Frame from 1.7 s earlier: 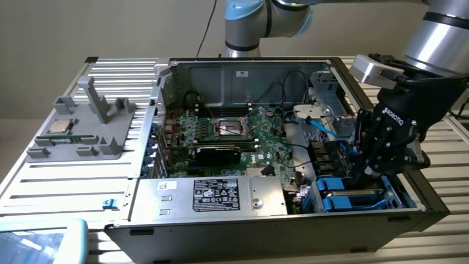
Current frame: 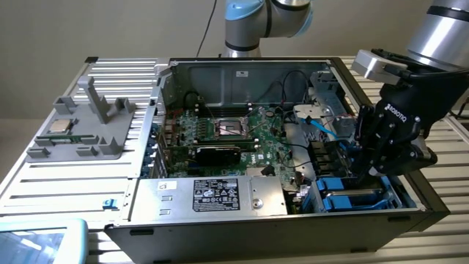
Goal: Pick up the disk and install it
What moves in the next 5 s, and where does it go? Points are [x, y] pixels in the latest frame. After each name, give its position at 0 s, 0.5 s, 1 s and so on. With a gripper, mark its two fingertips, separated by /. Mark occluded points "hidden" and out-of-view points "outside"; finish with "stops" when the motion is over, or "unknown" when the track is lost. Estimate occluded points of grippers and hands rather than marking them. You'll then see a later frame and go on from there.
gripper: [358, 172]/[364, 182] [364, 167]/[371, 177] [371, 162]/[379, 172] [377, 157]/[386, 167] [379, 151]/[388, 160] [372, 147]/[380, 156] [367, 144]/[376, 153] [367, 144]/[376, 153] [367, 144]/[376, 153] [367, 144]/[375, 153] [361, 145]/[369, 153]

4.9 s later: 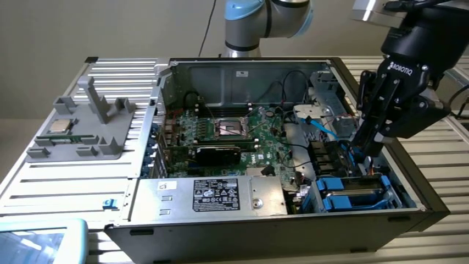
gripper: [362, 145]/[370, 153] [360, 145]/[368, 154] [357, 146]/[364, 155] [355, 147]/[362, 156] [355, 148]/[362, 158] [354, 150]/[361, 159] [353, 150]/[360, 160] [353, 150]/[359, 160] [354, 153]/[358, 158] stops

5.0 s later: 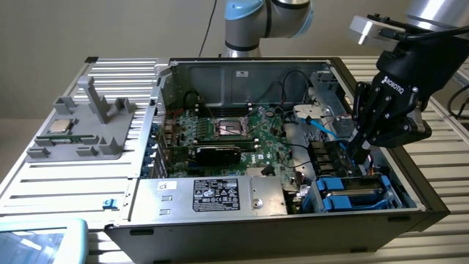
gripper: [355, 154]/[357, 157] [355, 154]/[357, 157] [355, 155]/[357, 157] [354, 155]/[356, 158] [353, 159]/[355, 162] [353, 162]/[355, 165] [352, 165]/[353, 168] [353, 168]/[354, 171] [354, 171]/[356, 174] stops

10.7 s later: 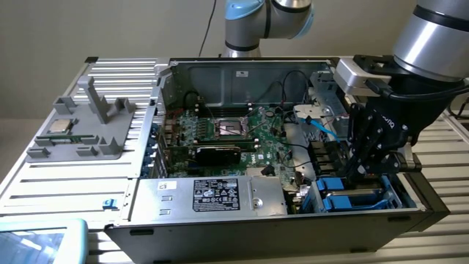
gripper: [353, 173]/[354, 176] [352, 173]/[354, 176] [352, 174]/[354, 177] [352, 175]/[353, 178] [351, 175]/[353, 178] [351, 175]/[353, 178] [351, 171]/[355, 178] [356, 164]/[361, 172] [361, 160]/[366, 168] stops

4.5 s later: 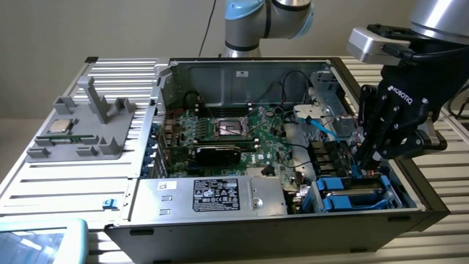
gripper: [364, 159]/[369, 166] [364, 159]/[369, 166] [364, 159]/[369, 166] [364, 160]/[368, 165] [364, 160]/[365, 160] [360, 154]/[361, 154] [362, 154]/[362, 154] [364, 154]/[364, 155] stops

